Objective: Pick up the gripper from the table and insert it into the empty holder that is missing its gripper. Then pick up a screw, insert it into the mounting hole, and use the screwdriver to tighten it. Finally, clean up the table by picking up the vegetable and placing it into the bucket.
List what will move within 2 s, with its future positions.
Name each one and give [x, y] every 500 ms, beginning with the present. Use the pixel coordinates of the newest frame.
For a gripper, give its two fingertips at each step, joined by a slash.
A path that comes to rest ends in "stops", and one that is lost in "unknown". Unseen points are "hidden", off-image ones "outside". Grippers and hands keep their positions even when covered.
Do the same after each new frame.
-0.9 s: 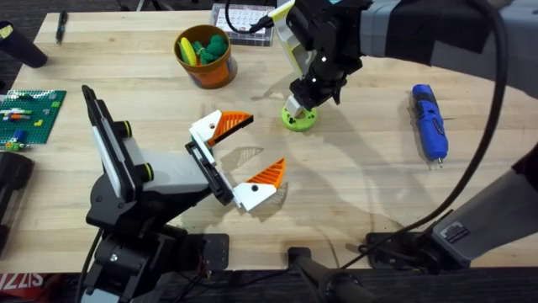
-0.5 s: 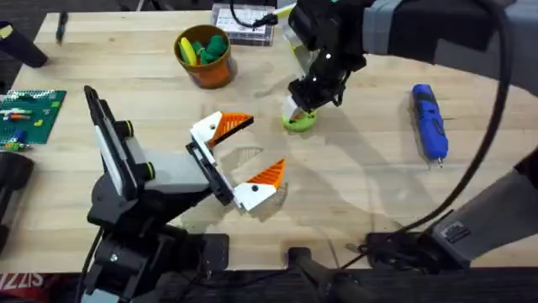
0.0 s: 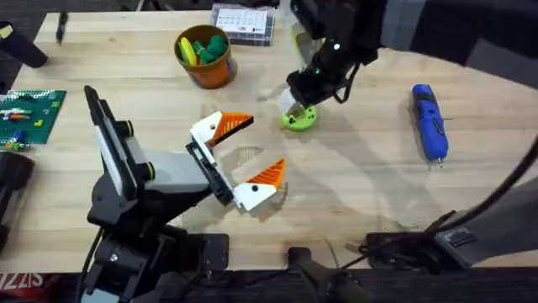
right gripper: [291, 115]/[300, 110] [288, 123]/[298, 117] [286, 123]/[296, 118] stops

